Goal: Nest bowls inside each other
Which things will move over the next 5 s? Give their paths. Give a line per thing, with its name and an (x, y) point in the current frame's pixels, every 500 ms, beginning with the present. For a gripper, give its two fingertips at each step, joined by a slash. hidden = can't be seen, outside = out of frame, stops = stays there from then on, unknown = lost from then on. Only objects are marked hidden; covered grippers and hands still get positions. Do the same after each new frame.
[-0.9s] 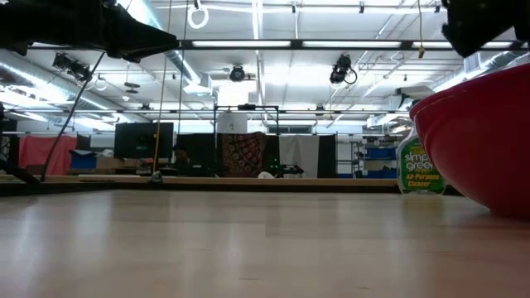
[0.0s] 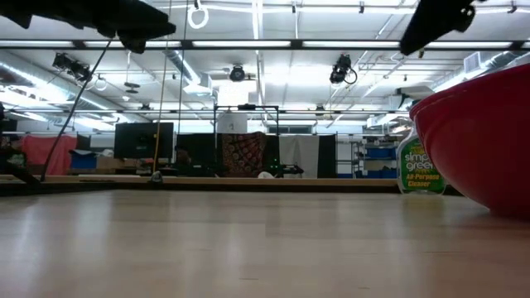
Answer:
robot's left gripper: (176, 30)/(169, 22) (155, 12)/(146, 0) (140, 38)/(129, 25) (126, 35)/(110, 22) (132, 34)/(119, 23) (126, 54)/(111, 43) (122, 56)/(106, 46) (121, 71)/(105, 60) stops
robot's right gripper: (404, 49)/(405, 54) (410, 49)/(410, 53) (433, 43)/(431, 48) (430, 30)/(427, 36) (425, 43)/(422, 48) (427, 33)/(423, 39) (411, 67)/(411, 71) (411, 76)/(412, 80) stops

